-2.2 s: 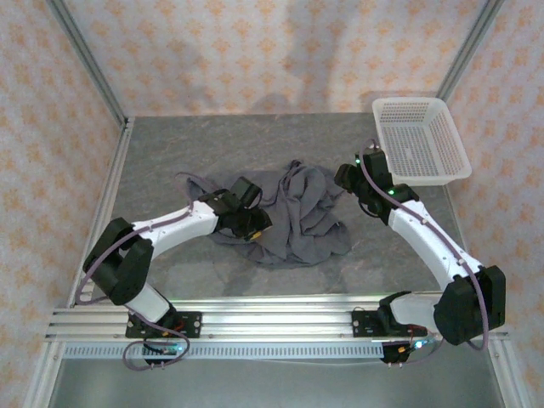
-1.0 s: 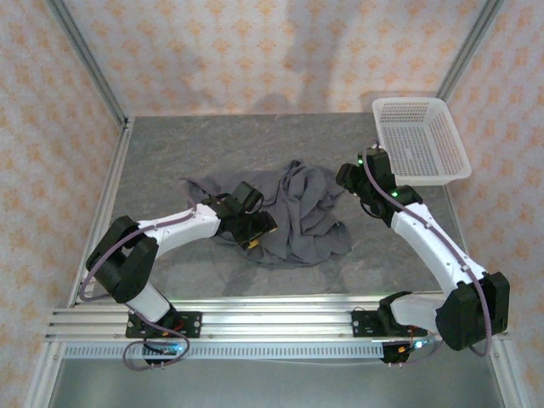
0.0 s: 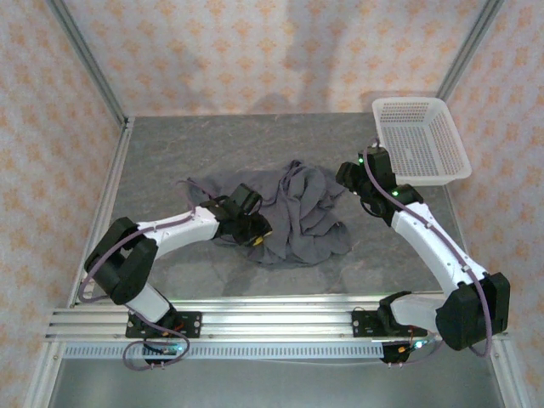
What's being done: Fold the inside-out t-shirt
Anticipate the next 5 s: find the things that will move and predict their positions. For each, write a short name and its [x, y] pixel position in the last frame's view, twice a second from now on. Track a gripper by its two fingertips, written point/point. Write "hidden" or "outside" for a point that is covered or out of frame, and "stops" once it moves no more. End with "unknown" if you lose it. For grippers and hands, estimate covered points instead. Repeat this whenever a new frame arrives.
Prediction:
grey t-shirt: [276, 212] [276, 212] [274, 215] [268, 187] [265, 151] [274, 155] [284, 180] [275, 193] [272, 199] stops
robot's left gripper: [262, 237]/[269, 232] [262, 228]/[262, 228] [234, 210]/[234, 210] [180, 170]/[180, 170] [119, 92]/[119, 92] [68, 85]/[68, 85] [147, 80]/[147, 80] [154, 123]/[173, 108] [185, 229]/[204, 215] [183, 251]/[203, 238] [185, 257]/[200, 247]
robot's right gripper: [345, 171]/[361, 179] [341, 172]/[358, 178] [303, 189]/[321, 193] [335, 156]/[335, 156] [413, 92]/[413, 92] [469, 78]/[469, 78] [335, 57]/[343, 56] [328, 95]/[346, 97] [369, 195]/[386, 206] [373, 229]/[379, 233] [367, 195]/[367, 195]

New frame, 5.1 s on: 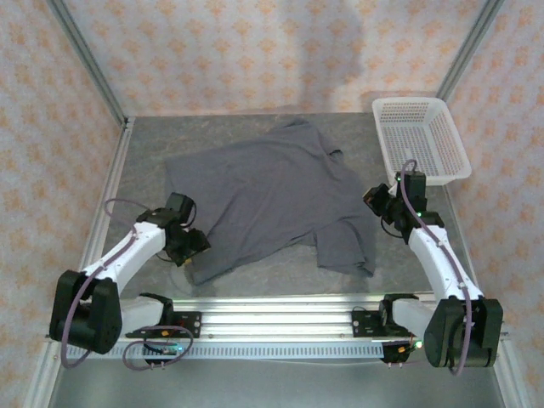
robot's left gripper: [190, 258]/[204, 249] [191, 275]/[208, 265] [204, 273]/[204, 273] [194, 279]/[194, 279] [190, 291]/[194, 289] [175, 277]/[190, 266] [190, 282]/[200, 273] [194, 279]/[199, 274] [189, 273]/[198, 265] [188, 284]/[198, 276] [190, 280]/[199, 273]
robot's right gripper: [368, 196]/[368, 196] [366, 204]/[375, 212] [371, 215]/[383, 225] [366, 225]/[378, 234] [365, 226]/[367, 227] [374, 209]/[374, 209] [371, 220]/[371, 220] [370, 219]/[370, 219] stops

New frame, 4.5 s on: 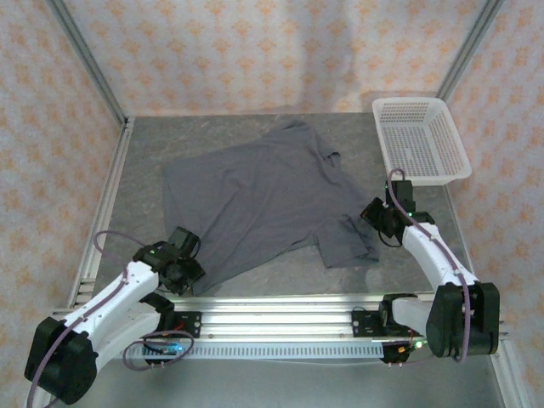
grey t-shirt: [265, 202] [265, 202] [265, 202] [265, 202] [268, 192] [271, 181] [274, 171] [281, 188] [289, 206] [293, 216] [293, 215]
robot's left gripper: [189, 284]/[198, 276] [190, 280]/[199, 273] [189, 283]/[199, 275] [191, 280]/[197, 276] [197, 274]/[197, 274] [150, 168]/[150, 168] [56, 118]/[56, 118] [65, 91]/[65, 91] [146, 95]/[160, 86] [184, 127]/[196, 119] [223, 221]/[223, 221]
robot's right gripper: [370, 215]/[370, 215] [370, 215]/[370, 215] [370, 214]/[370, 214] [370, 215]/[370, 215] [370, 215]/[370, 215] [398, 156]/[398, 156] [474, 95]/[474, 95] [489, 64]/[489, 64] [365, 56]/[373, 71] [358, 100]/[371, 113] [360, 206]/[360, 206]

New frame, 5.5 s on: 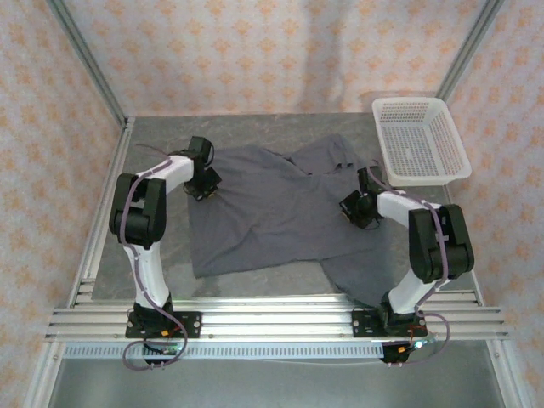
grey t-shirt: [292, 214] [269, 196] [269, 195] [269, 195] [268, 194] [268, 193] [269, 195] stops
robot's left gripper: [211, 192]/[211, 192] [194, 165]/[194, 165] [221, 164]/[234, 159] [213, 217]/[232, 214] [212, 216]/[231, 214] [257, 222]/[280, 225] [224, 196]/[242, 192] [198, 197]/[198, 197] [190, 192]/[190, 192] [178, 179]/[190, 169] [182, 188]/[203, 176]
robot's right gripper: [346, 214]/[346, 214] [318, 195]/[318, 195] [314, 206]/[320, 209] [292, 272]/[302, 268] [296, 263]/[296, 263] [314, 245]/[314, 245] [323, 220]/[339, 222] [353, 207]/[353, 207] [366, 201]/[366, 201] [343, 161]/[350, 166] [323, 149]/[331, 153]

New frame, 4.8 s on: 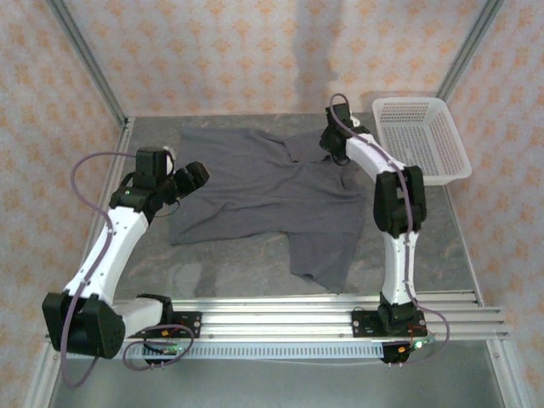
robot's left gripper: [183, 186]/[203, 173] [183, 192]/[204, 179] [176, 198]/[198, 184] [176, 198]/[198, 185] [177, 202]/[199, 189] [167, 213]/[188, 197] [151, 247]/[171, 228] [153, 251]/[172, 233] [165, 256]/[181, 240] [172, 248]/[176, 244] [167, 256]/[167, 256]
robot's right gripper: [328, 141]/[335, 146] [323, 145]/[328, 147] [323, 142]/[333, 146] [329, 153]/[329, 153] [323, 76]/[333, 89] [321, 107]/[344, 122] [357, 224]/[373, 235] [360, 236]/[362, 237] [361, 228]/[361, 228] [360, 229]/[360, 229] [367, 250]/[367, 250]

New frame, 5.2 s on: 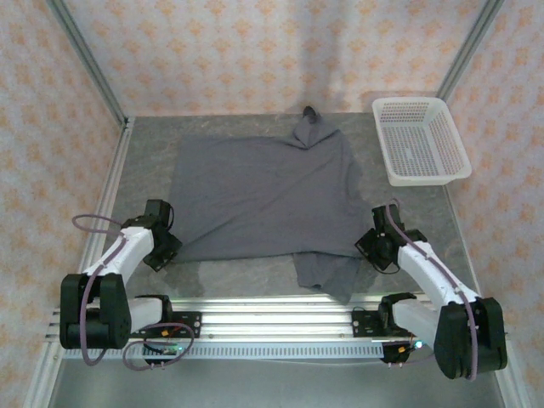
grey t-shirt: [274, 201] [274, 198] [274, 187] [275, 183] [275, 182] [275, 182] [275, 182] [275, 182] [269, 177] stops
robot's left gripper: [167, 258]/[167, 258] [164, 242]/[164, 242] [167, 212]/[167, 212] [168, 210]/[168, 210] [163, 209]/[170, 203] [175, 186]/[193, 174] [195, 208]/[221, 201] [195, 213]/[221, 206] [196, 215]/[221, 208] [198, 214]/[215, 208] [196, 208]/[196, 208]
robot's right gripper: [365, 252]/[365, 252] [365, 236]/[365, 236] [361, 203]/[361, 203] [361, 192]/[361, 192] [354, 184]/[362, 191] [365, 217]/[377, 227] [347, 244]/[359, 253] [350, 242]/[350, 242] [325, 150]/[325, 150] [333, 148]/[339, 154] [345, 195]/[345, 195]

